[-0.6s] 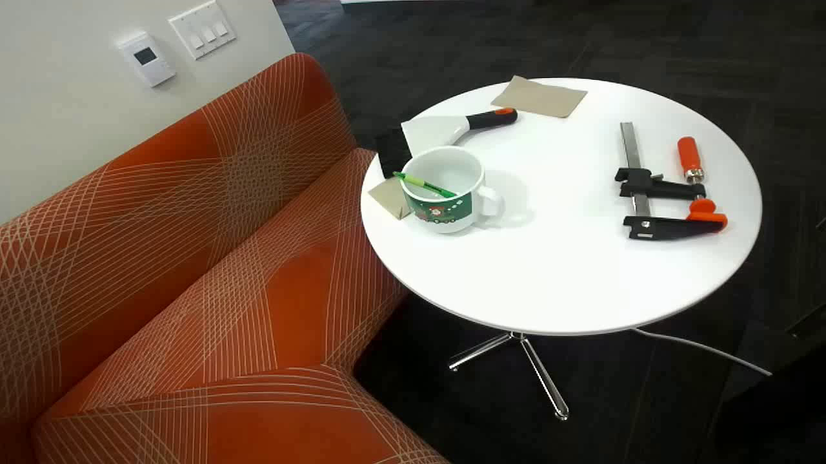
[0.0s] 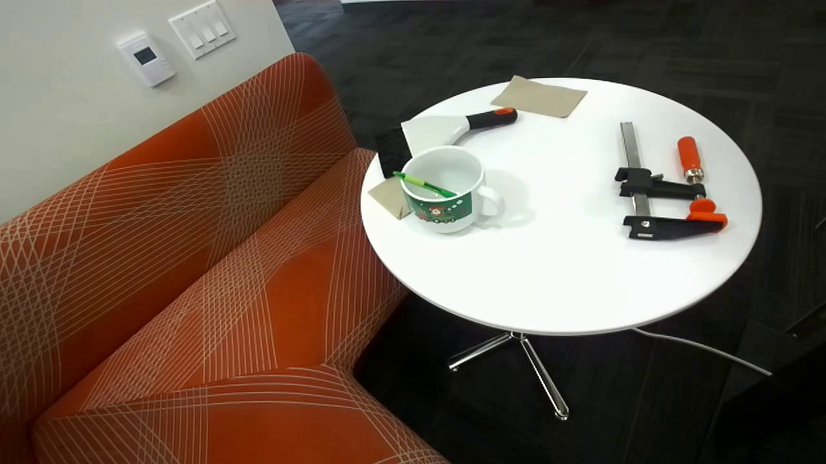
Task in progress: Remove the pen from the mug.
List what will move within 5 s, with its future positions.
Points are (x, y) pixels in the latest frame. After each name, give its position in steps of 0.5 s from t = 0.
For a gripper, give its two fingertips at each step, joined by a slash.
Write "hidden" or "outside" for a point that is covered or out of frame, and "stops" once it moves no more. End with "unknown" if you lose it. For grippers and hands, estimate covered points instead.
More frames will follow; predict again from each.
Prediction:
gripper: outside outside outside outside outside outside (488, 40)/(474, 76) (461, 90)/(449, 130) (445, 129)/(436, 157) (446, 147)/(438, 173) (440, 160)/(432, 183)

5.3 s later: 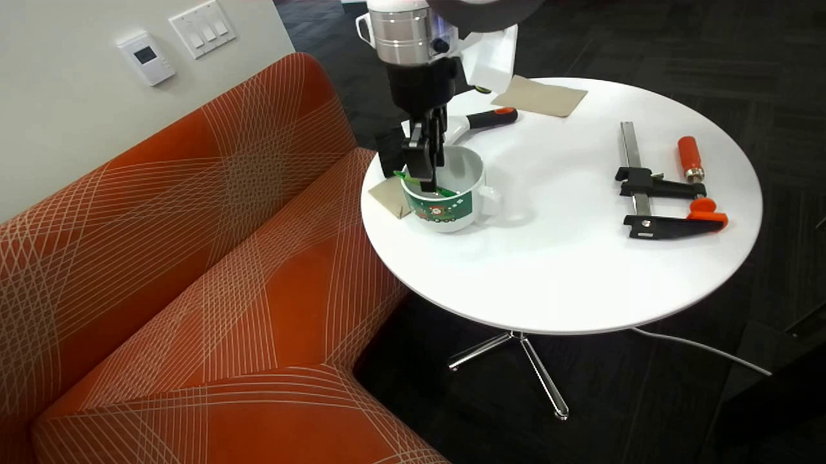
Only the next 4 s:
green pen: (432, 188) (432, 188) (427, 183) (438, 92) (489, 95) (560, 145) (587, 178) (585, 205) (572, 231)
gripper: (436, 166)/(429, 190) (433, 186)/(431, 196) (425, 181)/(424, 186) (420, 95)/(418, 101) (511, 65)/(509, 71) (583, 146)/(580, 151) (583, 181)/(577, 185) (598, 191)/(578, 201) (603, 173)/(554, 197)

